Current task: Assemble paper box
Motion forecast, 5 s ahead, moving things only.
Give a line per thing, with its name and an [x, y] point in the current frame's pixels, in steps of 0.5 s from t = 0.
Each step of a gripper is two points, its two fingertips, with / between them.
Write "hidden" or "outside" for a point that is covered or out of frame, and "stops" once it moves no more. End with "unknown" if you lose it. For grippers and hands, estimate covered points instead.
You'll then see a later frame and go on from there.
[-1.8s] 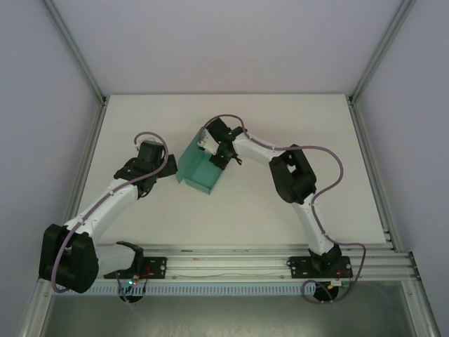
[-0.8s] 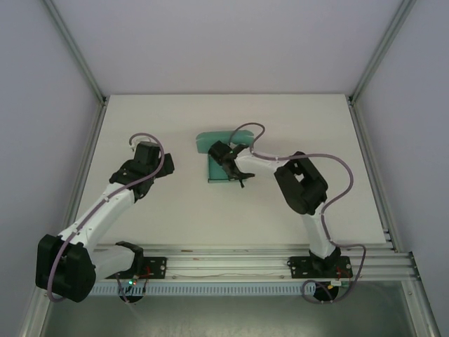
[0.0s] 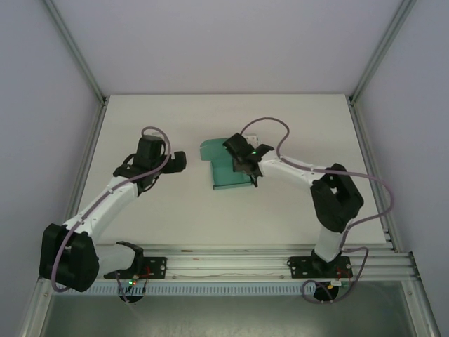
green paper box: [230, 161] [230, 161] [230, 161] [231, 152] [230, 134] [221, 135] [221, 131] [244, 135] [229, 163] stops
robot's left gripper: [157, 157]/[182, 156] [172, 167]/[192, 167] [195, 178]/[207, 179] [198, 177]/[210, 177] [188, 153]/[203, 153] [203, 137]/[215, 140] [201, 133]/[214, 135] [154, 154]/[178, 150] [154, 155]/[178, 150] [161, 154]/[185, 152] [184, 136]/[204, 147]
robot's right gripper: [236, 165]/[251, 161] [244, 167]/[252, 166] [241, 170]/[247, 169] [243, 168]/[244, 168] [240, 133]/[241, 133] [223, 146]/[223, 145] [221, 140]/[222, 140] [255, 145]/[256, 145] [244, 175]/[245, 175] [238, 169]/[251, 166] [245, 148]/[265, 133]

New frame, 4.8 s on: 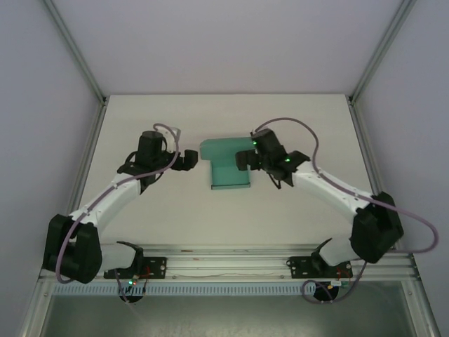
green paper box: [229, 162] [230, 161] [230, 160] [228, 154] [226, 146] [228, 147] [225, 154] [223, 160] [220, 161] stops
robot's left gripper: [175, 147]/[197, 153] [198, 135]/[211, 149] [209, 148]/[209, 148] [210, 139]/[211, 140] [214, 134]/[214, 134] [215, 143]/[215, 143] [201, 151]/[220, 154] [190, 143]/[211, 139] [202, 156]/[213, 153] [205, 155]/[212, 153] [203, 154]/[205, 153]
robot's right gripper: [238, 160]/[261, 150] [243, 149]/[250, 132] [248, 145]/[248, 145] [246, 136]/[247, 135] [242, 134]/[242, 134] [242, 144]/[242, 144] [241, 152]/[242, 152] [237, 157]/[237, 157] [234, 174]/[243, 168] [230, 181]/[251, 168] [235, 151]/[255, 152]

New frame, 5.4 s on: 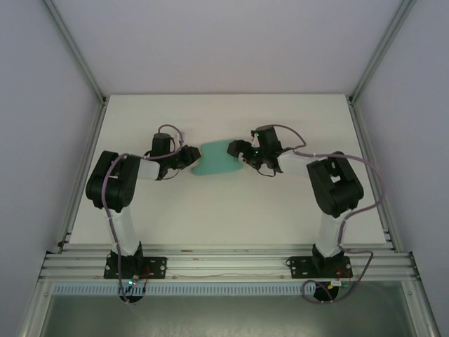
green paper box: [218, 157] [223, 156] [228, 155] [230, 154] [229, 154] [228, 163] [228, 170] [228, 176] [229, 175] stops
robot's left gripper: [202, 154]/[204, 153] [194, 148]/[208, 146] [215, 144]/[226, 169] [214, 147]/[220, 170] [215, 152]/[218, 163] [213, 156]/[214, 167] [214, 172]/[215, 182] [217, 174]/[218, 183] [218, 172]/[219, 182] [219, 170]/[220, 182] [220, 168]/[222, 179]
robot's right gripper: [225, 153]/[239, 157] [222, 150]/[228, 154] [234, 142]/[238, 150] [234, 146]/[238, 156] [234, 145]/[240, 160] [265, 127]/[284, 130] [248, 160]/[257, 146] [240, 162]/[243, 156] [243, 161]/[243, 161] stops

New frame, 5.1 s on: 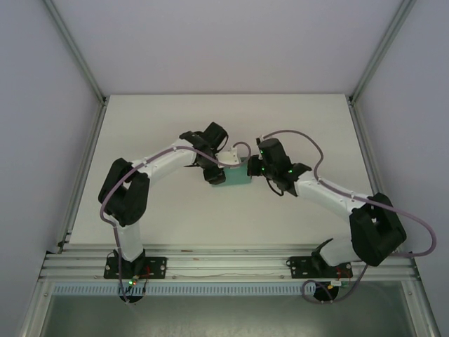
robot's left gripper: [221, 168]/[223, 179] [222, 168]/[224, 180] [221, 167]/[225, 181] [213, 153]/[224, 175] [202, 160]/[209, 168] [207, 166]/[208, 167] [211, 166]/[212, 166] [213, 166]/[214, 166] stops
robot's right gripper: [246, 161]/[246, 161] [246, 161]/[246, 161] [248, 164]/[249, 164] [245, 163]/[246, 163] [244, 164]/[244, 164] [244, 164]/[244, 164] [246, 164]/[246, 164] [247, 166]/[247, 166] [248, 167]/[248, 167] [238, 170]/[255, 165] [248, 160]/[257, 160]

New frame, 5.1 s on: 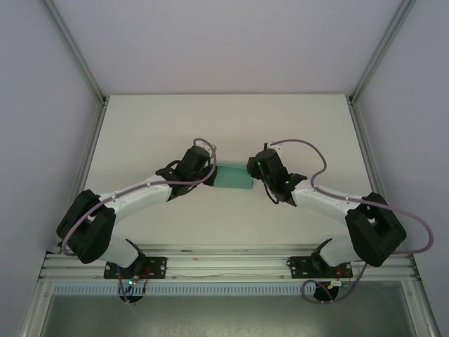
green paper box: [234, 176] [234, 176] [234, 177] [234, 177] [234, 178] [233, 178] [234, 174] [235, 168] stops
robot's left gripper: [213, 168]/[217, 169] [203, 167]/[225, 175] [208, 170]/[219, 171] [216, 170]/[218, 170] [200, 152]/[221, 154] [154, 153]/[178, 148] [140, 160]/[164, 153] [134, 161]/[159, 153] [129, 160]/[155, 153] [124, 156]/[150, 151] [127, 160]/[152, 156]
robot's right gripper: [248, 162]/[257, 162] [248, 163]/[256, 164] [249, 164]/[255, 164] [250, 166]/[252, 165] [235, 154]/[251, 149] [228, 183]/[227, 157] [230, 182]/[226, 167] [231, 163]/[229, 152] [238, 184]/[234, 160] [274, 156]/[298, 142] [299, 161]/[323, 161]

